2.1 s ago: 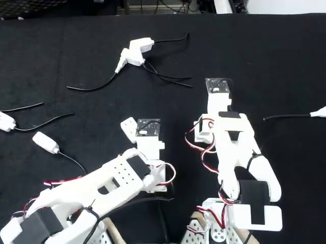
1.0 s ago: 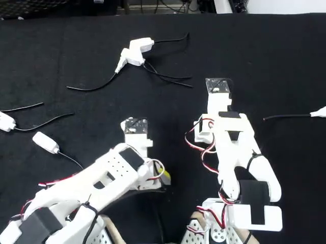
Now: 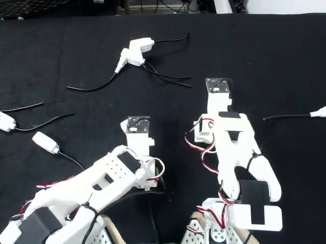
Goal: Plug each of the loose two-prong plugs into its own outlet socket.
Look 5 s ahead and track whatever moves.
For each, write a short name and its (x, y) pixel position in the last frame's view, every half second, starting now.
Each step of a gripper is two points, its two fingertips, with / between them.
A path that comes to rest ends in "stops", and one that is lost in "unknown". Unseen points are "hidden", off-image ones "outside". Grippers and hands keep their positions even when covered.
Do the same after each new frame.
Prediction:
white two-prong plug: hidden hidden hidden (140, 129) (143, 126) (142, 127) (145, 135) (146, 137) (144, 149) (147, 150) (150, 150)
left gripper: (150, 164)/(143, 164) (144, 150)/(136, 151) (135, 133)/(128, 135) (143, 124)/(135, 127) (146, 120)/(137, 124) (145, 122)/(136, 124) (148, 130)/(141, 131) (151, 134)/(143, 134) (151, 148)/(142, 146) (154, 149)/(144, 146) (157, 150)/(147, 146)
right gripper: (215, 127)/(221, 127) (215, 127)/(221, 127) (215, 127)/(221, 127) (206, 126)/(212, 125) (184, 125)/(190, 123) (164, 126)/(169, 123) (149, 128)/(154, 124) (152, 130)/(155, 127) (145, 154)/(152, 147) (145, 160)/(154, 151) (145, 166)/(156, 155)

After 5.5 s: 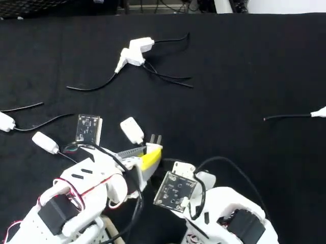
white two-prong plug: (153, 150) (156, 147) (158, 144) (157, 141) (135, 135) hidden hidden hidden hidden (149, 125) (148, 124)
left gripper: (160, 150)/(149, 146) (163, 146)/(152, 143) (165, 143)/(154, 140) (165, 139)/(153, 137) (140, 131)/(131, 132) (132, 122)/(125, 124) (148, 126)/(140, 128) (160, 131)/(152, 132) (159, 128)/(151, 130) (156, 123)/(148, 125) (155, 122)/(146, 123)
right gripper: (145, 171)/(157, 160) (145, 172)/(156, 161) (145, 172)/(155, 163) (148, 169)/(154, 163) (156, 157)/(159, 153) (159, 142)/(164, 139) (163, 129)/(167, 127) (166, 120)/(170, 118) (164, 124)/(168, 122) (158, 128)/(162, 126) (156, 129)/(160, 127)

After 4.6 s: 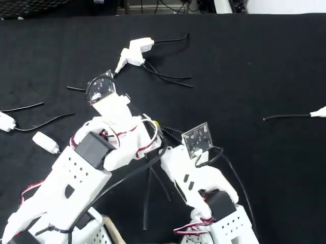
white two-prong plug: (149, 125) (148, 123) (146, 122) (146, 115) hidden hidden hidden hidden hidden (128, 120) (129, 121)
left gripper: (156, 123)/(147, 124) (154, 121)/(146, 122) (153, 120)/(144, 121) (152, 113)/(143, 114) (153, 105)/(144, 106) (158, 101)/(150, 102) (151, 95)/(144, 97) (142, 88)/(134, 91) (135, 97)/(129, 97) (130, 115)/(127, 111) (127, 124)/(125, 117)
right gripper: (156, 129)/(160, 127) (156, 129)/(160, 127) (156, 129)/(160, 127) (162, 123)/(166, 121) (157, 130)/(162, 127) (157, 134)/(161, 131) (164, 131)/(169, 128) (174, 126)/(178, 124) (177, 124)/(181, 122) stops

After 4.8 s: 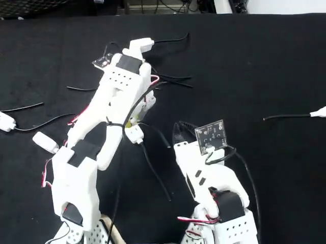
white two-prong plug: (129, 122) (128, 119) (119, 111) (112, 116) (118, 132) (132, 132) hidden hidden hidden hidden hidden
left gripper: (128, 125)/(126, 118) (125, 123)/(123, 116) (121, 113)/(115, 110) (115, 120)/(108, 116) (120, 136)/(115, 130) (143, 137)/(139, 130) (166, 149)/(163, 141) (181, 155)/(179, 147) (174, 141)/(170, 133) (148, 114)/(142, 110) (117, 106)/(111, 105)
right gripper: (176, 123)/(180, 121) (176, 123)/(180, 121) (175, 122)/(179, 120) (175, 121)/(179, 120) (174, 122)/(178, 120) (181, 119)/(185, 118) (197, 115)/(201, 113) (202, 112)/(207, 111) (195, 112)/(200, 111) stops

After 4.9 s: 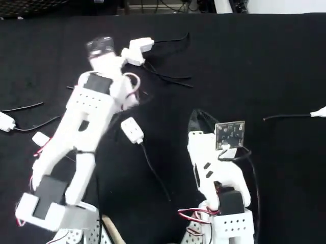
white two-prong plug: hidden (105, 124) (118, 121) (118, 125) (122, 124) (122, 123) stops
left gripper: (122, 99)/(115, 100) (105, 127)/(102, 120) (117, 124)/(115, 116) (118, 127)/(117, 120) (122, 126)/(120, 119) (121, 125)/(120, 118) stops

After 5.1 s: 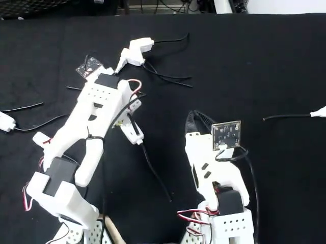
white two-prong plug: (123, 121) (123, 121) (123, 121) (123, 121) (125, 124) (130, 130) (123, 133) (115, 136) (110, 141) (110, 141) hidden
left gripper: (120, 124)/(121, 116) (121, 123)/(121, 116) (121, 123)/(121, 116) (121, 124)/(121, 117) (122, 126)/(123, 119) (125, 131)/(128, 125) (118, 132)/(123, 125) (95, 134)/(102, 127) (25, 153)/(33, 146) (23, 171)/(31, 163) (20, 175)/(28, 167)
right gripper: (191, 111)/(195, 110) (191, 111)/(195, 110) (191, 111)/(195, 110) (191, 111)/(195, 110) (191, 111)/(195, 110) (191, 111)/(195, 110) (191, 111)/(195, 110) (185, 115)/(192, 113) (156, 136)/(172, 126) (123, 145)/(137, 132) (108, 146)/(121, 135)

